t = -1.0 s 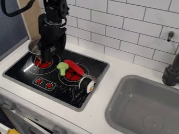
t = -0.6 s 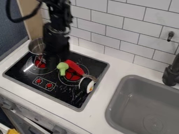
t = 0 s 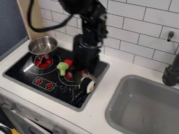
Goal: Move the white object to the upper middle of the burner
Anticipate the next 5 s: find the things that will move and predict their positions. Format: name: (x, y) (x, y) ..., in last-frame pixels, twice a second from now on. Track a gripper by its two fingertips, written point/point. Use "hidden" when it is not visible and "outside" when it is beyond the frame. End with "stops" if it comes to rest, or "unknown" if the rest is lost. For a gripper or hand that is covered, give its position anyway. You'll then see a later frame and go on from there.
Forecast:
black and white sushi roll: (86, 85) (86, 85) (85, 87) (84, 88) (83, 88) (79, 83) (72, 62) (69, 46) (67, 49) (68, 53) (67, 52)
black robot gripper: (77, 83)/(92, 73) (85, 95)/(101, 86) (80, 96)/(95, 85) (80, 94)/(89, 85) (81, 94)/(87, 85) (78, 89)/(84, 80) (71, 67)/(78, 60) (68, 53)/(74, 44) (66, 55)/(73, 47) (66, 59)/(74, 51) (64, 60)/(76, 52)

